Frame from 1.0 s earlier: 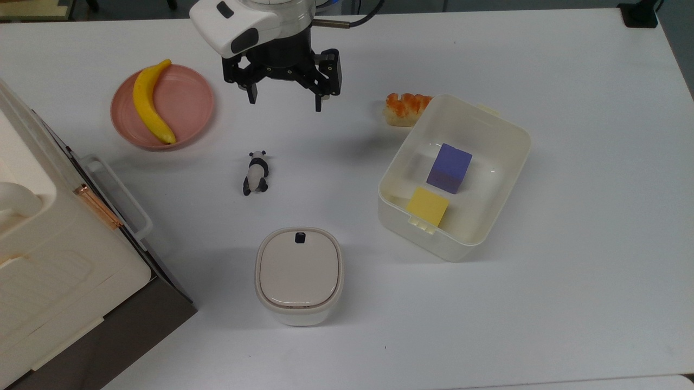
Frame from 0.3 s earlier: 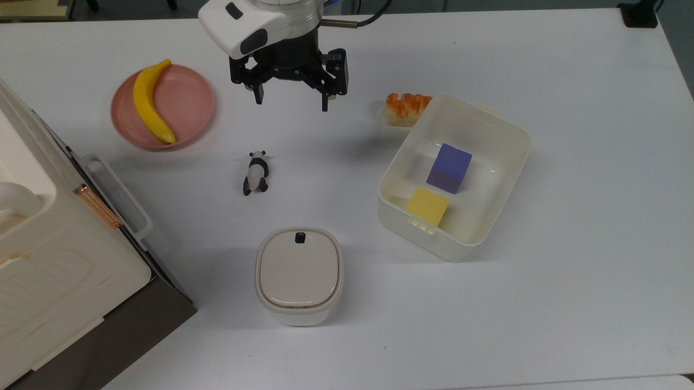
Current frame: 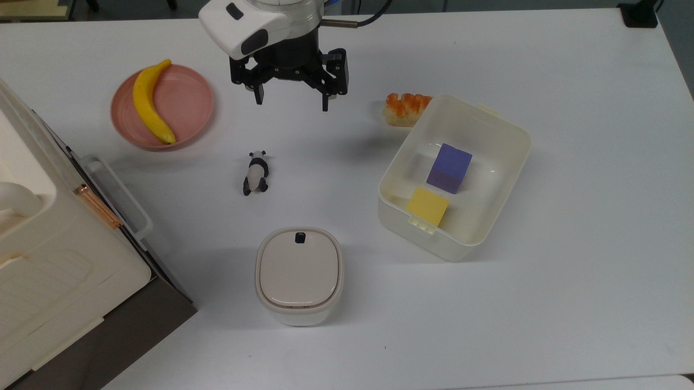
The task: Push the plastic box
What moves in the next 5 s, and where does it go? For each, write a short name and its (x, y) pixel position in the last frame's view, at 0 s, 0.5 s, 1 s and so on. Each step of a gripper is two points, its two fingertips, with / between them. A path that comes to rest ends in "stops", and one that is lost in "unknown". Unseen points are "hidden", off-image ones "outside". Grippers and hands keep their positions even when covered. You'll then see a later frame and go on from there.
translucent plastic box: (453, 179) (453, 179) (453, 179) (453, 179) (453, 179) (461, 183) (476, 192) (480, 196) stops
gripper: (263, 100)/(322, 107) (263, 108)/(322, 101) (273, 121)/(318, 90) (322, 128)/(354, 92) (362, 136)/(387, 98) (394, 155)/(419, 120) (410, 170)/(437, 139) (414, 173)/(438, 143) (406, 175)/(431, 146) (333, 124)/(384, 109) (256, 105)/(315, 110)

